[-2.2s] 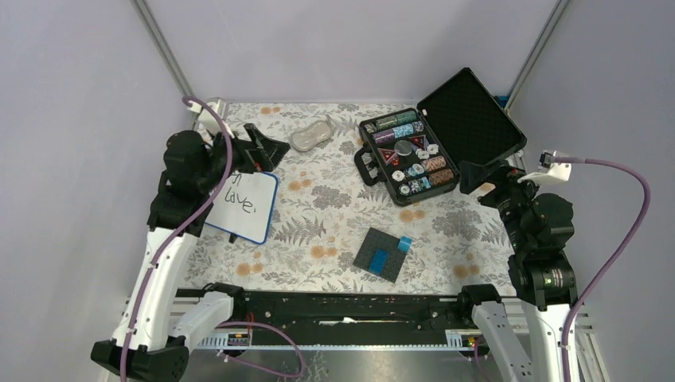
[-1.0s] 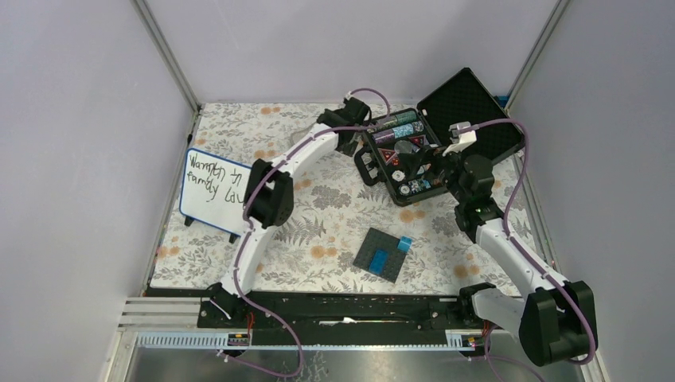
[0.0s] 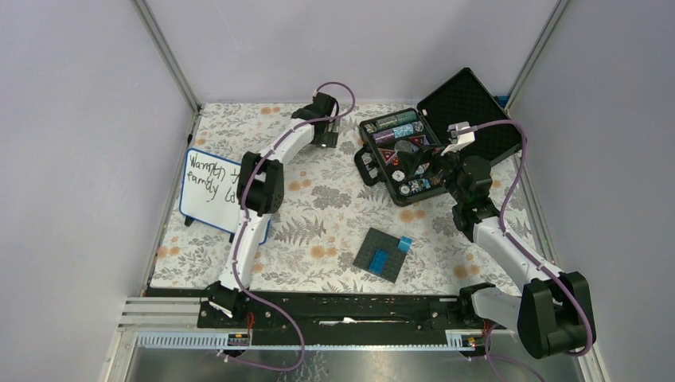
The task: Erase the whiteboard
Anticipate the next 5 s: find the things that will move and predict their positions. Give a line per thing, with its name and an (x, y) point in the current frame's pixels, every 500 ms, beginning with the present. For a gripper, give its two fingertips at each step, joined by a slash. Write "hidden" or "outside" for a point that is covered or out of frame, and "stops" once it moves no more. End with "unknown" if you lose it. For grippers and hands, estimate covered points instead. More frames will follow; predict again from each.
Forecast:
grey sponge eraser: (319, 131) (330, 156) (338, 174) (336, 176) (335, 178) (332, 180) hidden hidden (218, 206) (219, 207) (227, 207)
robot's left gripper: (301, 141)/(327, 144) (321, 156)/(346, 162) (328, 182)/(353, 189) (331, 164)/(355, 170) (334, 176)/(340, 178) (330, 173)/(331, 174) (262, 159)/(263, 158) (208, 178)/(210, 177) (214, 194)/(216, 193) (219, 196)/(220, 195) (234, 202)/(235, 201)
robot's right gripper: (399, 151)/(424, 145) (399, 152)/(424, 146) (399, 155)/(424, 149) (401, 154)/(427, 148) (401, 154)/(427, 148) (404, 147)/(429, 147) (346, 159)/(370, 155) (283, 195)/(304, 186) (273, 203)/(287, 197) (265, 204)/(273, 200) (264, 204)/(264, 204)

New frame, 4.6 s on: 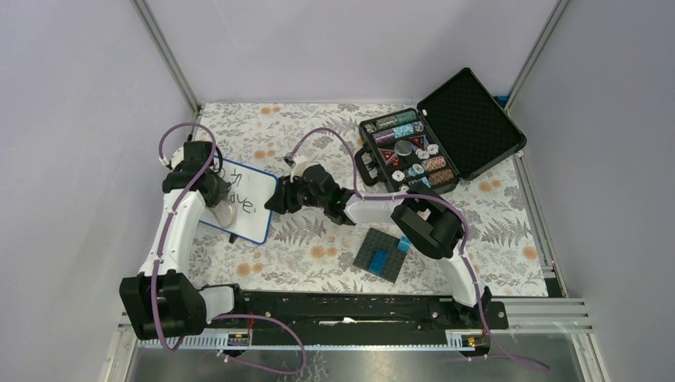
grey sponge eraser: (219, 207) (229, 208) (235, 200) (236, 184) (225, 214) (231, 162) (225, 178) (237, 170) (221, 188) (235, 170) (219, 193)
robot's left gripper: (220, 196)/(221, 195) (236, 201)/(237, 200) (241, 180)/(242, 179) (242, 169)/(242, 168) (230, 205)/(231, 204) (238, 150)/(239, 149) (231, 164)/(231, 163) (241, 163)/(242, 162) (222, 185)/(222, 184) (241, 164)/(242, 163) (226, 183)/(226, 182)

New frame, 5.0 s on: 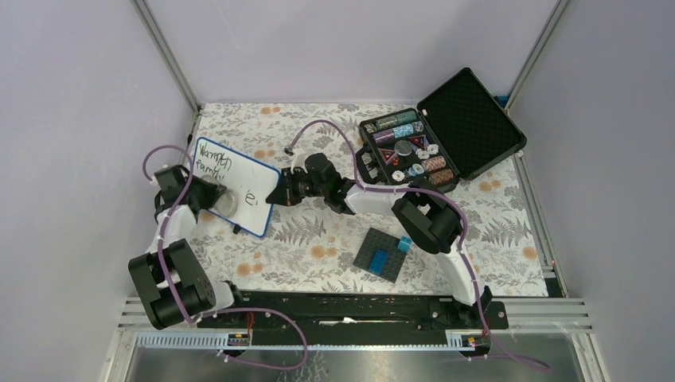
grey sponge eraser: (217, 195) (237, 173) (222, 194) (239, 187) (240, 185) (232, 183) (235, 171) (238, 187) (241, 194) (246, 200) (249, 196)
robot's left gripper: (224, 188)/(224, 187) (244, 166)/(244, 166) (234, 173)/(234, 172) (245, 177)/(246, 176) (248, 171)/(249, 171) (237, 178)/(238, 177) (242, 159)/(243, 158) (242, 179)/(242, 178) (257, 171)/(258, 170) (244, 215)/(245, 214) (258, 173)/(259, 172)

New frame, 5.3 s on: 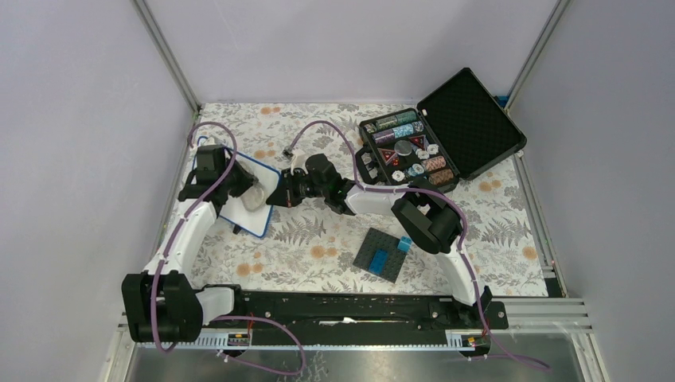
grey sponge eraser: (248, 189) (247, 196) (242, 204) (235, 213) (250, 194) (241, 203) (249, 204) (254, 207) (252, 198) (241, 185) (225, 172)
robot's left gripper: (253, 179)/(254, 179) (244, 212)/(244, 211) (257, 181)/(258, 180) (238, 210)/(239, 209) (261, 178)/(263, 178) (240, 205)/(241, 204) (263, 195)/(264, 194) (259, 197)/(260, 196) (256, 213)/(256, 212) (248, 165)/(249, 164) (226, 173)/(226, 172)

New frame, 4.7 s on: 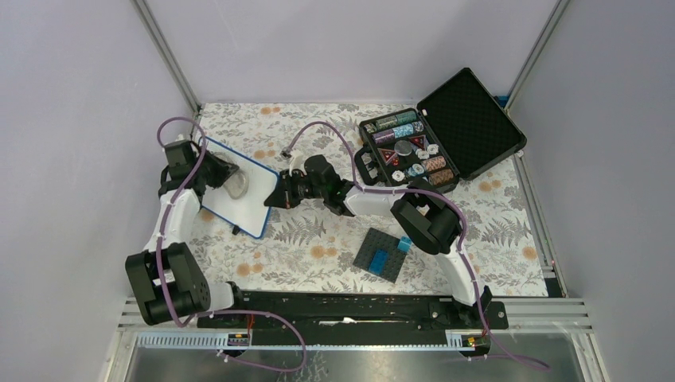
grey sponge eraser: (230, 176) (221, 168) (215, 167) (208, 174) (222, 160) (223, 159) (221, 162) (213, 171) (225, 158) stops
robot's left gripper: (234, 167)/(235, 166) (225, 171)/(225, 170) (219, 152)/(219, 151) (207, 169)/(208, 168) (234, 145)/(235, 144) (211, 169)/(211, 168) (239, 146)/(240, 145) (215, 165)/(216, 163) (231, 152)/(232, 151) (233, 149)/(233, 148) (229, 154)/(230, 153)

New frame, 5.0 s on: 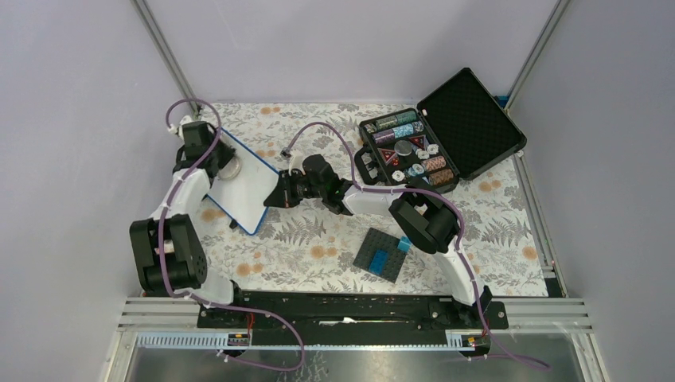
grey sponge eraser: (225, 158) (227, 162) (232, 165) (228, 175) (234, 178) (245, 173) (233, 185) (231, 188) (239, 181) (236, 176) (223, 183)
robot's left gripper: (233, 152)/(234, 151) (234, 155)/(235, 154) (243, 158)/(243, 157) (240, 165)/(241, 164) (237, 173)/(238, 173) (254, 167)/(255, 166) (246, 177)/(246, 176) (264, 168)/(265, 167) (239, 180)/(240, 179) (248, 166)/(248, 165) (228, 173)/(228, 172)

